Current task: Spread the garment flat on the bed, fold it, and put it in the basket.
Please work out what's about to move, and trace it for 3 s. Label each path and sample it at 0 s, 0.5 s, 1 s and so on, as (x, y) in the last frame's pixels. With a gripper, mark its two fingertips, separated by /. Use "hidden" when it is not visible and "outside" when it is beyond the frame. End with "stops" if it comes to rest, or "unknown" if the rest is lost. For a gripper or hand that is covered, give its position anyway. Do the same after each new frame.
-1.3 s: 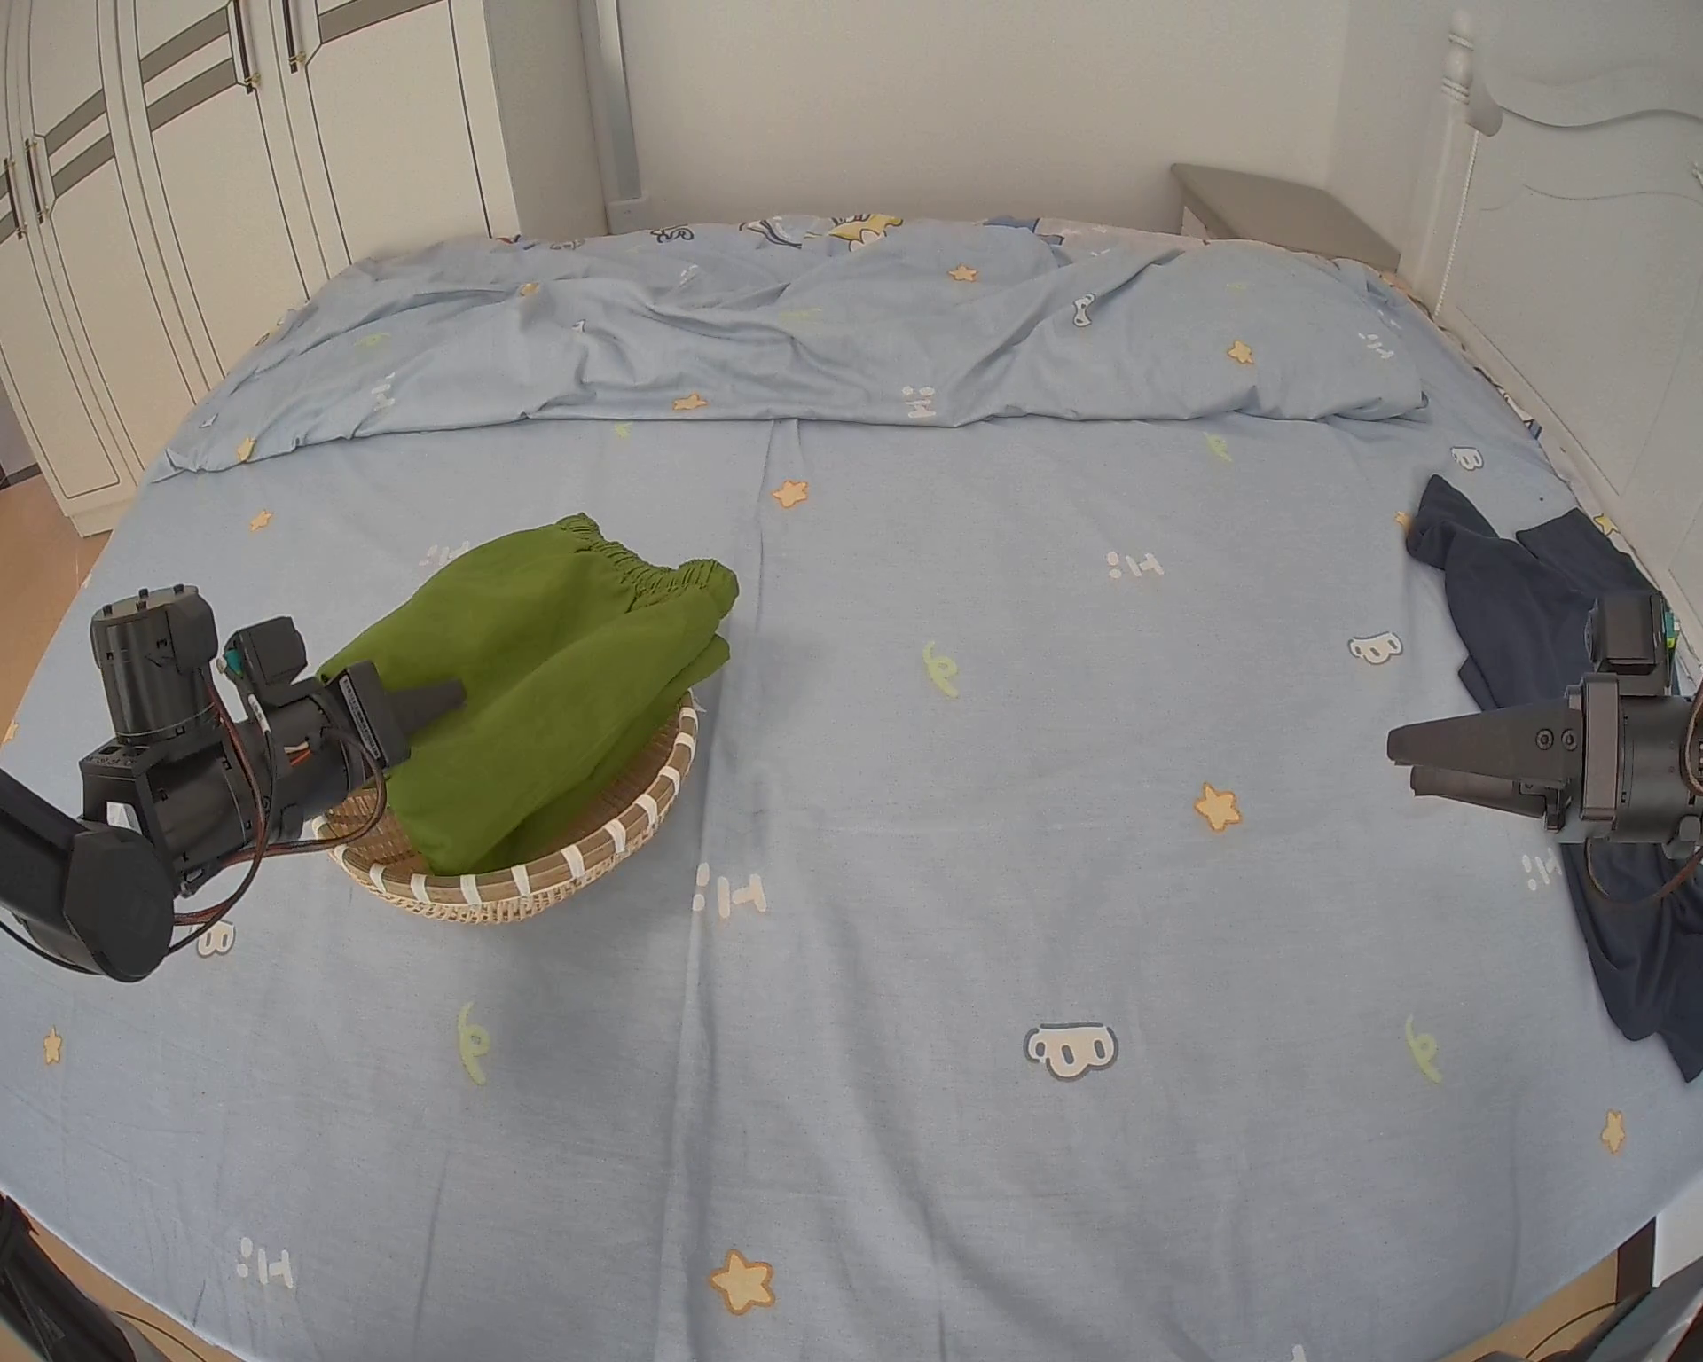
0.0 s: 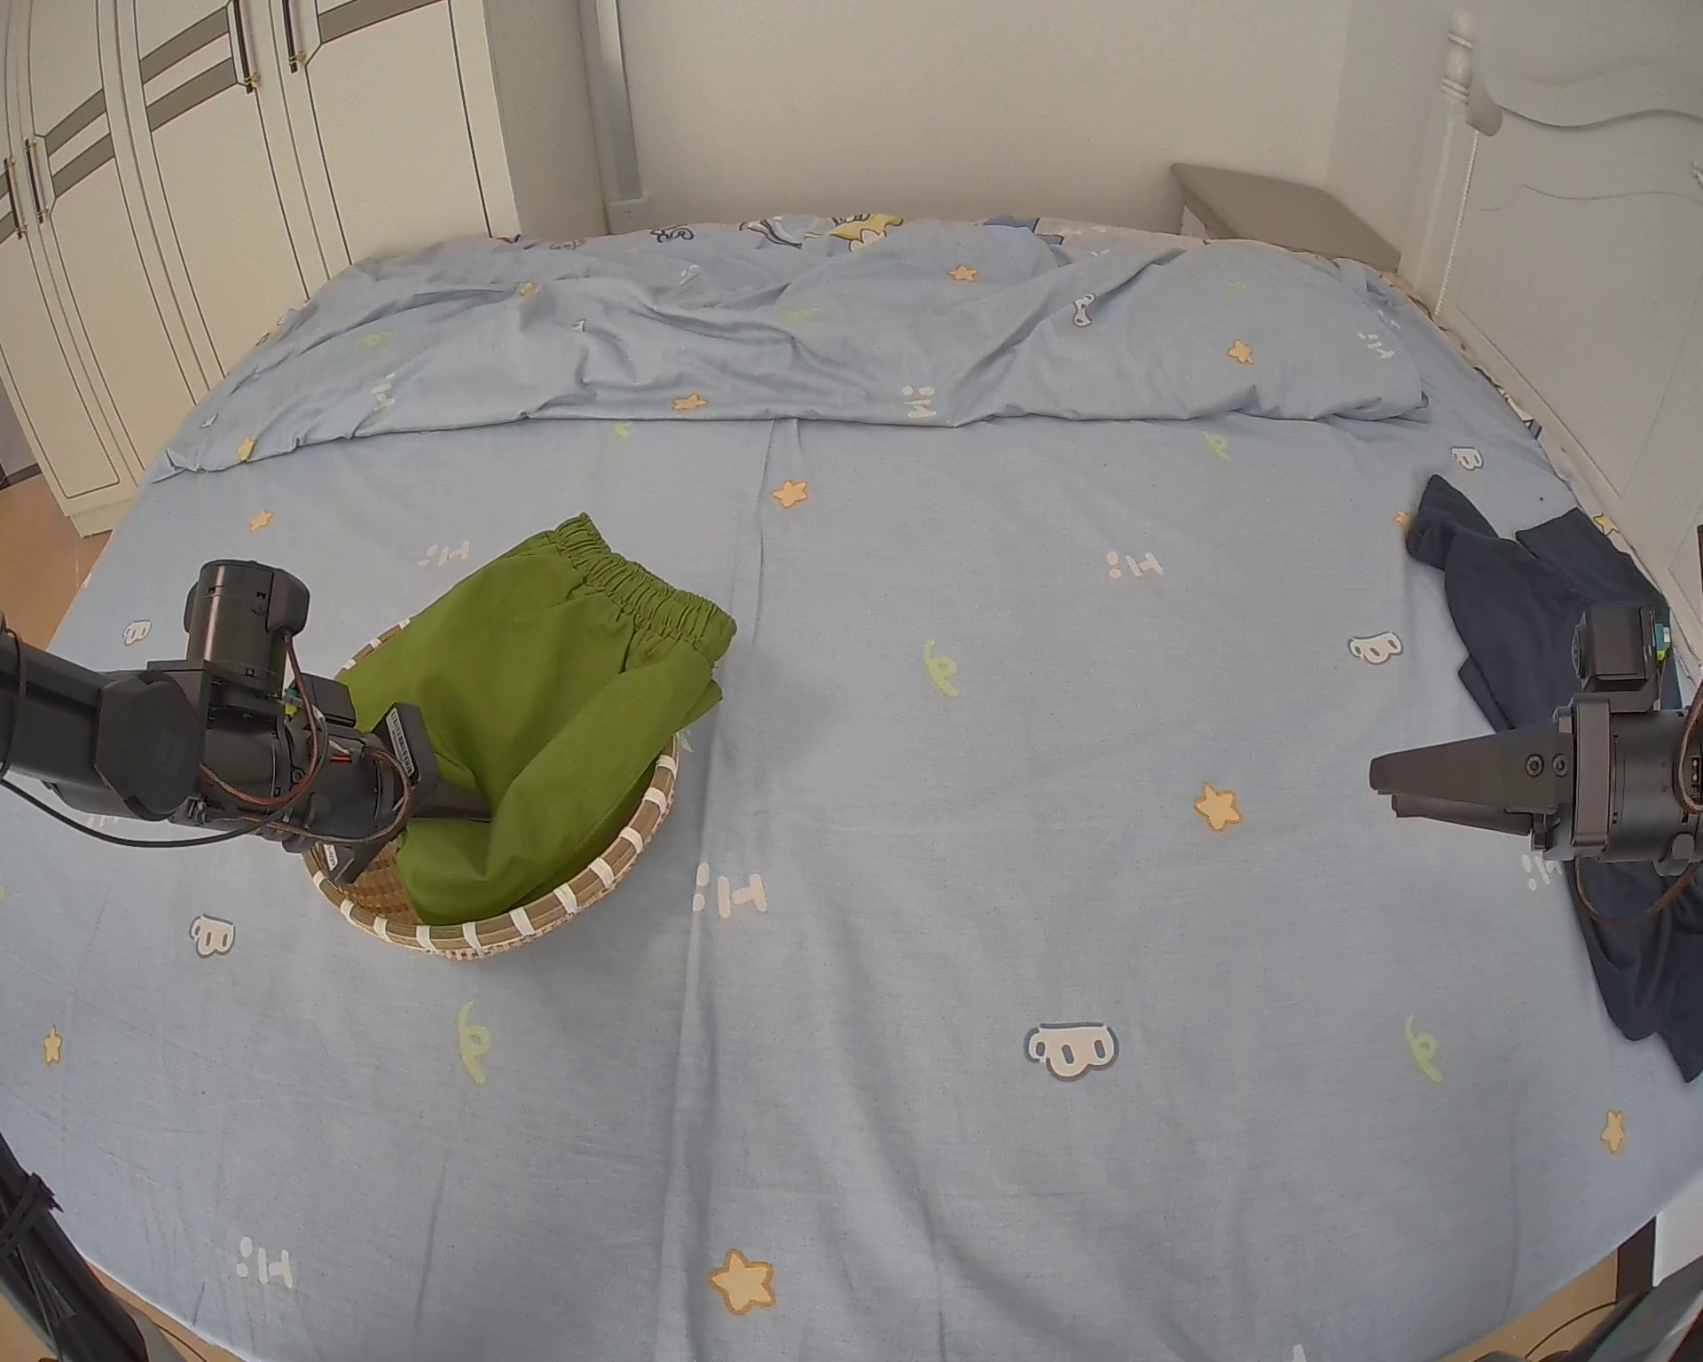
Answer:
robot's left gripper: (472, 809)/(479, 802) (414, 878)/(503, 788) (264, 846)/(371, 745) (51, 877)/(98, 784) (48, 1171)/(73, 1173) (56, 1137)/(150, 1189) (48, 1127)/(162, 1179)
robot's right gripper: (1368, 778)/(1388, 800) (1367, 779)/(1387, 801) (1375, 789)/(1393, 804) (1557, 1040)/(1532, 945) (1601, 1344)/(1602, 1195) (1572, 1256)/(1630, 1148) (1640, 1098)/outside

